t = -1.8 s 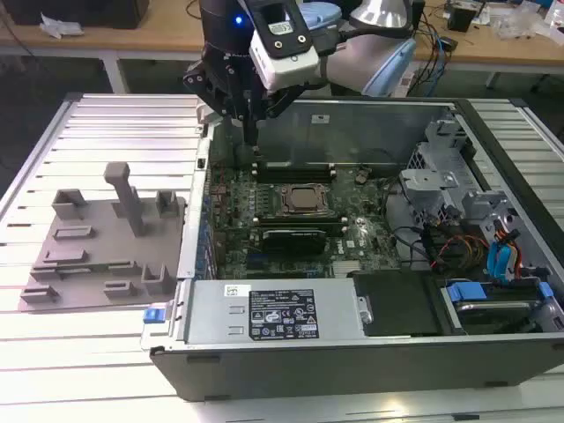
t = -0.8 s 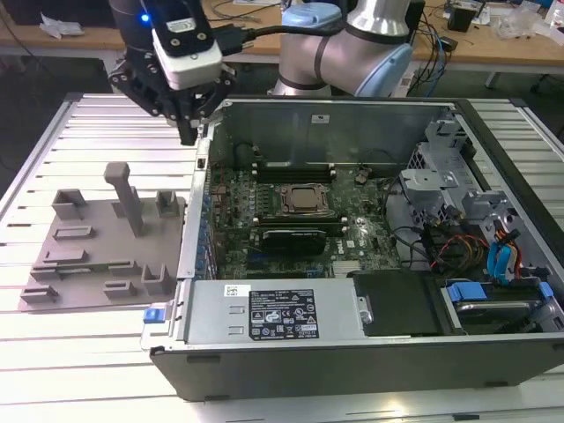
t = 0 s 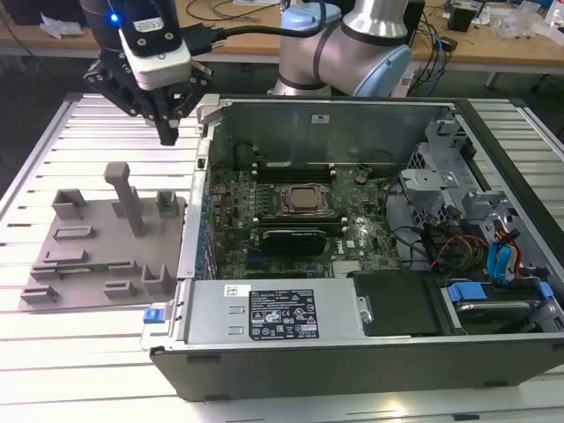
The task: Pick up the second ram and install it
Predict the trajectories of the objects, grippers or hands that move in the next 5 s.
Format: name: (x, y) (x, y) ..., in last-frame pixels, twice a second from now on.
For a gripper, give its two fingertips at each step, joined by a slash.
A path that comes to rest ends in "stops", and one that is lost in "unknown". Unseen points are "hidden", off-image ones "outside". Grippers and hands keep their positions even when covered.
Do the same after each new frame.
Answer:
gripper: (167, 145)/(167, 145) (142, 145)/(142, 145) (115, 146)/(115, 146) (98, 146)/(98, 146) (83, 146)/(83, 146) (67, 162)/(67, 162) (55, 176)/(55, 176) stops

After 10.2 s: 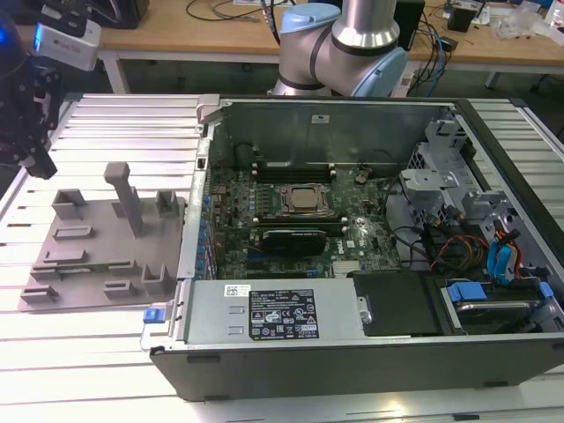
gripper: (43, 177)/(43, 177) (43, 177)/(43, 177) (42, 178)/(42, 178) (41, 178)/(41, 178) (40, 179)/(40, 179) (40, 178)/(40, 179) (42, 172)/(38, 186) (44, 171)/(37, 187) (44, 171)/(37, 187) (48, 178)/(41, 194) (51, 184)/(44, 200)

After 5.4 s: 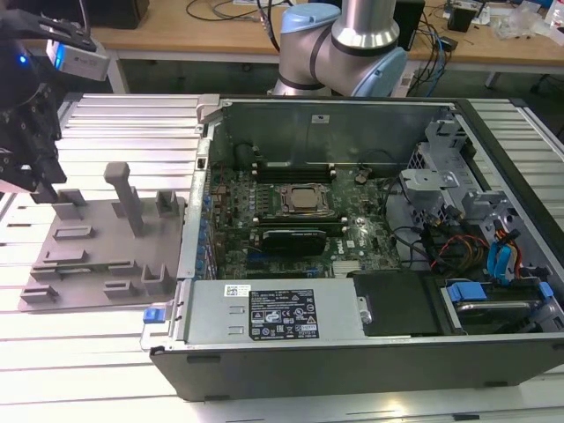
gripper: (52, 187)/(45, 203) (53, 189)/(46, 205) (54, 191)/(48, 207) (55, 193)/(49, 209) (56, 195)/(50, 211) (57, 196)/(50, 212) (58, 199)/(52, 214) (59, 201)/(53, 216) (60, 203)/(54, 219) (61, 206)/(55, 221) (63, 209)/(57, 225)

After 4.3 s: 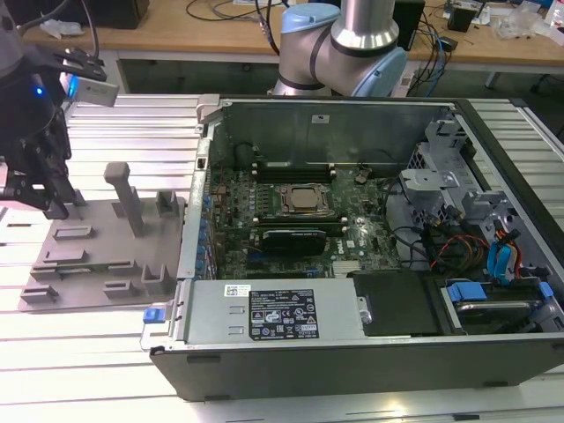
gripper: (61, 205)/(55, 220) (62, 207)/(56, 223) (64, 212)/(59, 227) (66, 215)/(60, 230) (68, 218)/(62, 234) (69, 221)/(64, 237) (70, 224)/(65, 240) (72, 228)/(67, 243) (74, 230)/(68, 246) (75, 233)/(70, 249) (76, 237)/(71, 252)

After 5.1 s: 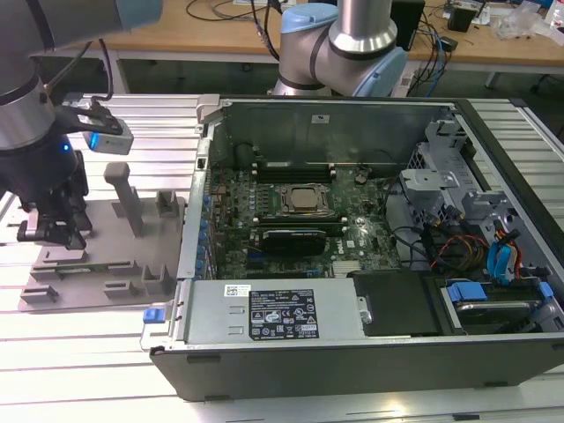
gripper: (76, 238)/(71, 253) (75, 240)/(71, 256) (77, 243)/(72, 258) (78, 245)/(73, 260) (79, 248)/(75, 263) (80, 250)/(76, 265) (78, 255)/(73, 270) (73, 261)/(68, 277) (74, 268)/(70, 283) (76, 272)/(71, 287) (82, 272)/(78, 287)

